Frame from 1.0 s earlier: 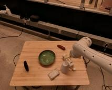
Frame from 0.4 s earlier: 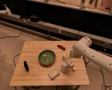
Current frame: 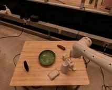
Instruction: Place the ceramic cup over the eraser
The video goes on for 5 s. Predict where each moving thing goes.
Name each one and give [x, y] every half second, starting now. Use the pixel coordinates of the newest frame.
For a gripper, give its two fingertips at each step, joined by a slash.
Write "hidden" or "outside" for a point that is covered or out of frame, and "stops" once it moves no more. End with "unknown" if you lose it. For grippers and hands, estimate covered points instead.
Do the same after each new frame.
white ceramic cup: [65, 67] [65, 67] [65, 67] [65, 67] [65, 67] [65, 67] [65, 67] [65, 67] [64, 67] [63, 60] [52, 56]
robot's right gripper: [79, 59]/[66, 59] [79, 59]/[66, 59] [79, 59]/[66, 59] [77, 60]/[65, 60] [75, 61]/[63, 63] [71, 63]/[60, 66] [70, 65]/[61, 68] [67, 66]/[64, 67] [67, 65]/[64, 66] [65, 58]/[62, 59] [54, 53]/[52, 55]

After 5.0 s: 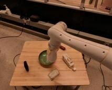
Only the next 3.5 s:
white ceramic cup: [52, 56] [41, 53] [33, 54] [29, 56] [28, 59] [27, 61] [28, 63] [29, 64]
robot's right gripper: [54, 53]/[52, 55] [42, 52]/[40, 54] [34, 51]/[31, 53] [31, 54]/[28, 56] [29, 56]/[27, 59] [28, 59]/[26, 61] [29, 59]/[23, 66] [33, 57]/[25, 66]

